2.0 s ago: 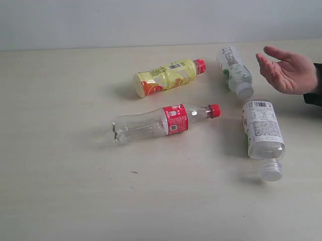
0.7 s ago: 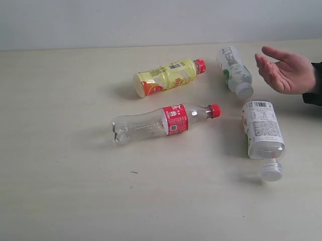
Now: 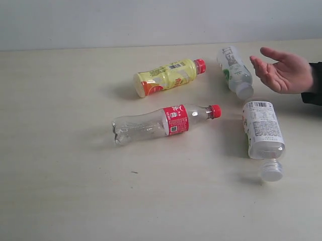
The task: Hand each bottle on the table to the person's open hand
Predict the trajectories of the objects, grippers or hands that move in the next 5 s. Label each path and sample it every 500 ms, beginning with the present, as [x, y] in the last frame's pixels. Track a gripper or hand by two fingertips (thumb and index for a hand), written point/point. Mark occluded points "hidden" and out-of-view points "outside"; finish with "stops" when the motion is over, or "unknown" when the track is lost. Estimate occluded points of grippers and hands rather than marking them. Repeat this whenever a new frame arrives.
clear cola bottle with red label: [165, 122] [165, 122] [165, 122] [165, 122] [166, 122] [181, 64] [280, 46] [286, 63] [281, 71] [285, 70] [283, 68]
person's hand: [261, 50]/[250, 57] [259, 55]/[241, 63] [258, 57]/[238, 65] [258, 58]/[238, 65] [258, 58]/[238, 65] [258, 59]/[238, 64] [257, 59]/[238, 64] [257, 60]/[240, 63] [261, 59]/[243, 60] [261, 58]/[246, 58] [261, 58]/[247, 58]
robot's right gripper: outside [217, 73]/[217, 69] [154, 132]/[145, 100] [155, 143]/[147, 112] [150, 136]/[147, 118] [147, 76]/[155, 57] [270, 15]/[294, 11] [261, 52]/[283, 52] [259, 56]/[280, 55] [253, 54]/[290, 51] [255, 49]/[292, 46]

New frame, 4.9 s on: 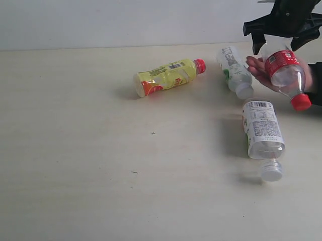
person's hand: [261, 58]/[247, 58] [261, 58]/[247, 57] [263, 58]/[250, 56] outside outside [287, 51]/[273, 50] [263, 55]/[248, 57] [246, 56]/[230, 58] [248, 53]/[233, 55] stops
robot's right gripper: [256, 52]/[292, 49] [264, 17]/[307, 13] outside [303, 4]/outside outside outside outside [299, 58]/outside [274, 99]/outside [241, 111]/[284, 112] [242, 127]/[283, 125]

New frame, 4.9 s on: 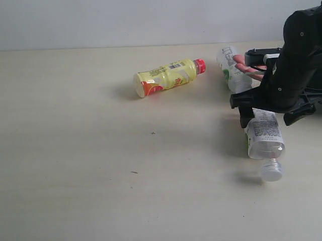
large clear bottle with white label: [264, 137] [266, 137] [294, 119] [289, 98] [285, 76] [281, 54] [279, 62] [278, 69] [274, 65] [271, 60] [274, 58]
person's hand: [249, 55]/[233, 57] [249, 55]/[234, 57] [249, 57]/[234, 59] [249, 57]/[234, 59] [249, 56]/[234, 59] [249, 56]/[234, 59] [251, 57]/[236, 60] [253, 58]/[237, 61] [250, 55]/[235, 57] [251, 51]/[232, 55] [258, 50]/[231, 57]
robot's right gripper: [244, 124]/[285, 122] [247, 130]/[277, 129] [270, 110]/[306, 107] [271, 28]/[308, 26] [246, 29]/[278, 23] [259, 50]/[289, 44] [254, 60]/[282, 55] [248, 61]/[288, 53] [251, 54]/[280, 48] [248, 45]/[276, 40] [248, 43]/[276, 38]

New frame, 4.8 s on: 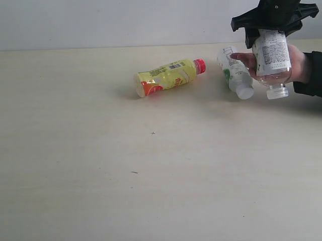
large clear bottle with white label: [272, 59] [276, 57] [281, 55] hidden hidden hidden hidden hidden hidden hidden hidden
person's hand: [257, 49]/[230, 56] [261, 52]/[233, 59] [265, 55]/[235, 62] outside outside outside outside outside outside outside [256, 71]/[234, 83]
robot's right gripper: [248, 45]/[276, 40] [240, 41]/[280, 34] [249, 31]/[297, 22] outside [255, 1]/[309, 3] [256, 3]/[310, 4] [256, 3]/[309, 4] [265, 6]/[319, 3] [265, 6]/[319, 2] [252, 2]/[306, 4] [229, 10]/[275, 7]

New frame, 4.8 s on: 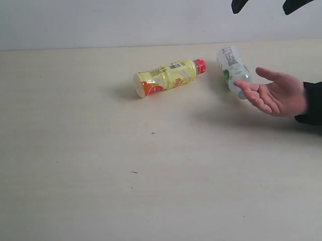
bottle with green and white label: [234, 71] [235, 71] [235, 71] [235, 71] [238, 72] [234, 56] [241, 29] [251, 24] [281, 74] [278, 88] [275, 84]
person's hand: [256, 70]/[234, 83] [255, 72]/[234, 84] [254, 73]/[233, 85] [253, 75]/[233, 86] [251, 77]/[233, 87] [252, 79]/[233, 86] [252, 80]/[231, 87] [252, 80]/[231, 86] [253, 79]/[233, 82] [255, 79]/[235, 82] [257, 76]/[236, 79]
robot's right gripper: [235, 10]/[284, 12] [217, 28]/[258, 24] [217, 65]/[254, 59] [220, 78]/[250, 72] [224, 77]/[246, 74] [218, 57]/[240, 55] [223, 30]/[247, 29] [229, 16]/[256, 16] [263, 81]/[292, 76] [256, 92]/[285, 87] [254, 86]/[281, 81]

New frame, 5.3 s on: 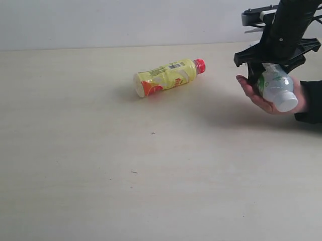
bottle with green and white label: [273, 80] [272, 79] [272, 77] [297, 63] hidden hidden hidden hidden hidden hidden hidden
person's hand: [259, 75]/[236, 77] [260, 75]/[236, 79] [261, 76]/[236, 81] [280, 61]/[267, 66] outside outside outside outside [288, 54]/[260, 71] [268, 64]/[241, 77] [251, 73]/[226, 82]
robot's right gripper: [252, 81]/[279, 76] [248, 82]/[281, 75] [245, 71]/[284, 64] [251, 3]/outside outside outside outside outside [215, 11]/outside [164, 55]/[168, 20] [169, 90]/[161, 58]

